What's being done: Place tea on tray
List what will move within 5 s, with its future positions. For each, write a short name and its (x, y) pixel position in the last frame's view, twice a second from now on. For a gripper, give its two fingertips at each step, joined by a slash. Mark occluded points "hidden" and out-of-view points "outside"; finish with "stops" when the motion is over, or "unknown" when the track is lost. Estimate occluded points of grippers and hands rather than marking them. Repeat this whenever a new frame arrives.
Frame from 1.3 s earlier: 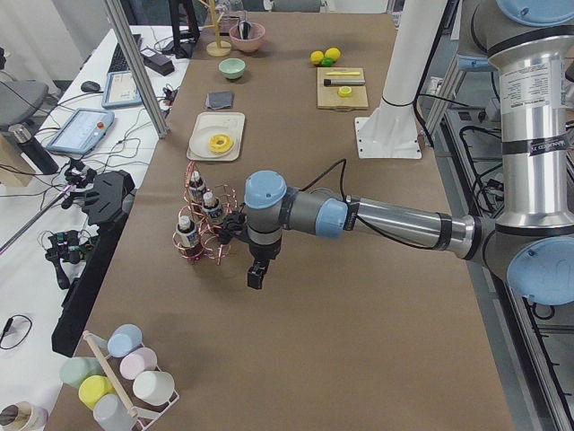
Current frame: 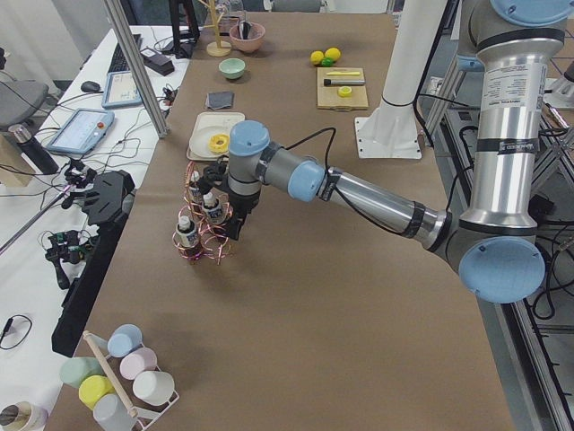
dark tea bottle with white cap: (216, 215) (216, 215) (216, 215) (216, 215) (216, 215) (216, 215) (213, 210) (209, 201) (232, 182) (252, 159) (272, 136)
robot's left gripper: (235, 239)/(248, 215) (229, 200)/(240, 178) (217, 199)/(227, 180) (209, 205)/(220, 187) (207, 207)/(217, 191) (206, 208)/(213, 196) (205, 204)/(209, 197) (197, 188)/(202, 180) (219, 166)/(222, 157) (253, 127)/(254, 120) (277, 102)/(278, 97)

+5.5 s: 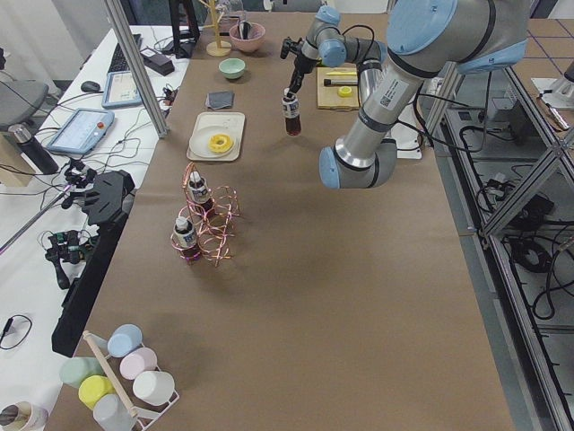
robot's left gripper: (289, 98)/(289, 93) (291, 101)/(292, 96) (291, 101)/(292, 97) (291, 104)/(293, 93) (284, 101)/(287, 88) (258, 116)/(263, 101) (236, 151)/(245, 133) (227, 183)/(239, 163) (227, 199)/(241, 178) stops
robot's right gripper: (283, 6)/outside (283, 6)/outside (284, 6)/outside (284, 7)/(283, 2) (282, 5)/(280, 1) (276, 5)/(275, 1) (275, 29)/(276, 25) (287, 60)/(288, 53) (297, 83)/(298, 73) (299, 94)/(299, 84) (298, 100)/(298, 91)

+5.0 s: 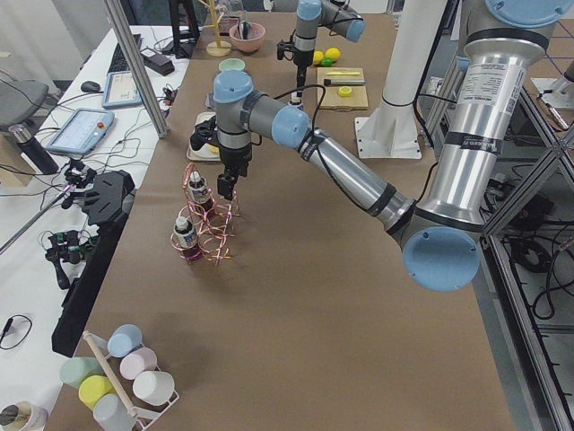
dark tea bottle with white cap: (295, 118) (295, 118) (284, 113) (267, 106) (250, 100) (236, 101) (221, 103) (215, 103) stops
robot's left gripper: (229, 199)/(243, 177) (228, 199)/(242, 178) (228, 200)/(242, 179) (237, 210)/(250, 188) (244, 222)/(255, 198) (244, 221)/(256, 197) (244, 220)/(256, 196) (246, 216)/(257, 192) (246, 215)/(257, 190) (240, 220)/(251, 195) (225, 250)/(239, 222)
robot's right gripper: (298, 99)/(298, 90) (295, 101)/(296, 93) (294, 101)/(294, 97) (279, 92)/(279, 88) (243, 83)/(244, 79) (217, 83)/(218, 79) (212, 86)/(213, 82) (212, 87)/(213, 83) (212, 88)/(214, 80) (215, 72)/(219, 62) (247, 35)/(247, 26)

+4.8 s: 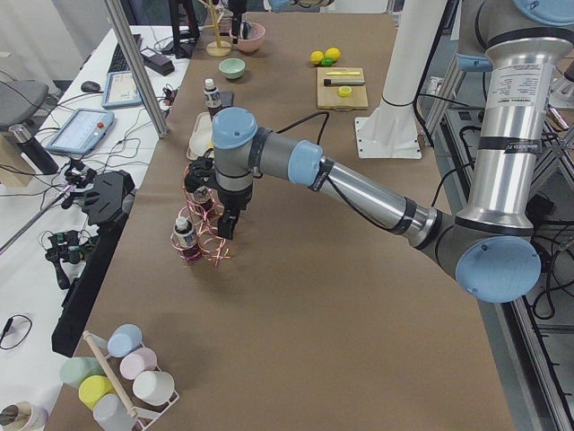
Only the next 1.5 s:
robot's left gripper: (230, 236)/(242, 209) (228, 272)/(243, 242) (239, 307)/(254, 276) (236, 322)/(251, 289)
robot's right gripper: (232, 48)/(235, 39) (269, 16)/(266, 7) outside outside

